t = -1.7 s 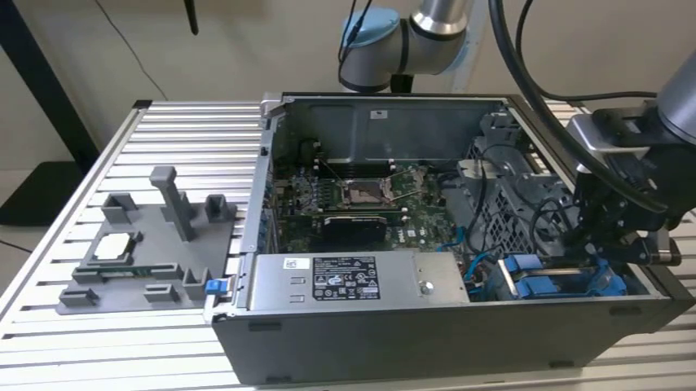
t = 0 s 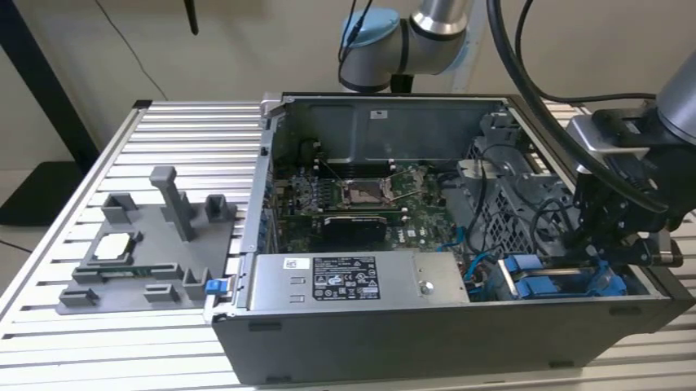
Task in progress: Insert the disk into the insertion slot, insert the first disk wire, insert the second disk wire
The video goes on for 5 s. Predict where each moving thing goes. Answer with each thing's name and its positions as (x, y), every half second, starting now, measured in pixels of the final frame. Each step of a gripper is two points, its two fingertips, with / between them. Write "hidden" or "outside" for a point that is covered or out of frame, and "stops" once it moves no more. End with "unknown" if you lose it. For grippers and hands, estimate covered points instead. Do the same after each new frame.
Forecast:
gripper: (576, 252)/(576, 252) (576, 252)/(576, 252) (574, 256)/(574, 256) (571, 243)/(582, 265) (568, 212)/(603, 281) (572, 206)/(609, 275) (578, 198)/(616, 267) (579, 197)/(618, 266) (580, 196)/(619, 265) (584, 196)/(624, 265) (589, 196)/(630, 265)

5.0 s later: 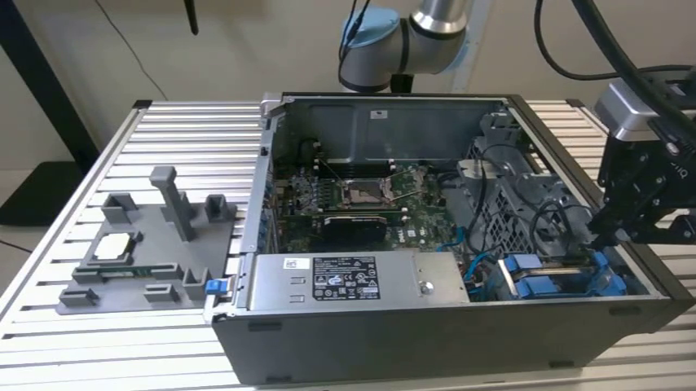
gripper: (589, 196)/(630, 265) (593, 196)/(634, 265) (593, 196)/(634, 265) (593, 196)/(634, 265) (597, 195)/(638, 264) (598, 193)/(638, 262) (596, 188)/(634, 256) (597, 184)/(632, 252) (598, 186)/(630, 254) (604, 223)/(604, 223) (604, 221)/(604, 221)

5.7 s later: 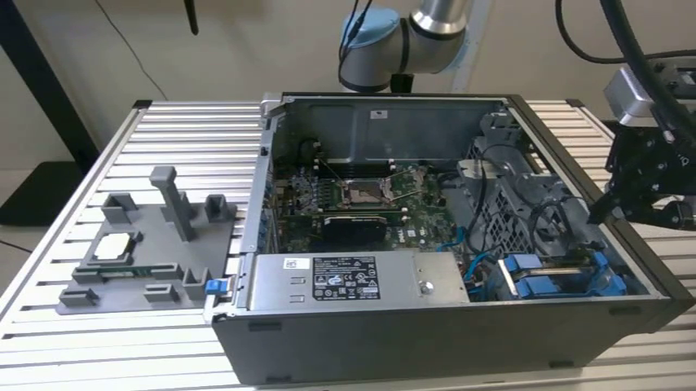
black disk cable: (558, 214) (553, 214) (549, 215) (545, 216) stops
gripper: (600, 215)/(600, 215) (589, 215)/(589, 215) (580, 219)/(580, 219) (572, 221)/(572, 221) (567, 223)/(567, 223) (566, 228)/(566, 228) (565, 229)/(565, 229) (565, 229)/(565, 229) (564, 230)/(564, 230) (563, 233)/(563, 233) (561, 237)/(561, 237)

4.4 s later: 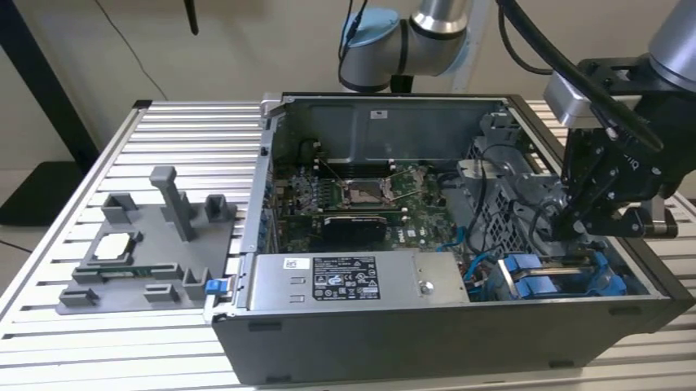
gripper: (563, 232)/(563, 232) (562, 236)/(562, 236) (561, 240)/(561, 240) (565, 244)/(565, 244) (570, 244)/(570, 244) (570, 245)/(570, 245) (570, 247)/(570, 247) (568, 248)/(568, 248) stops

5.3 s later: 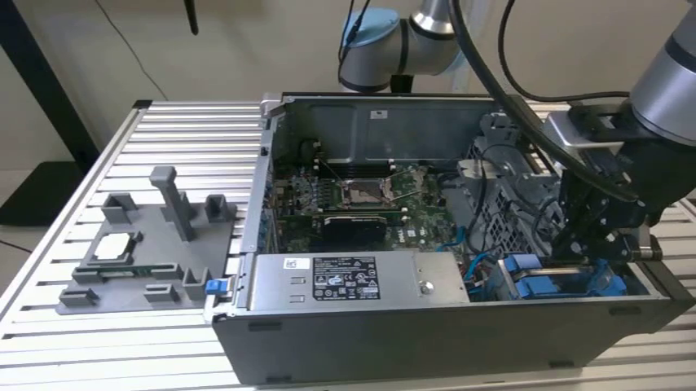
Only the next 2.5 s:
gripper: (562, 253)/(562, 253) (551, 215)/(584, 282) (560, 202)/(595, 270) (569, 187)/(607, 256) (578, 173)/(620, 242) (582, 168)/(624, 236)

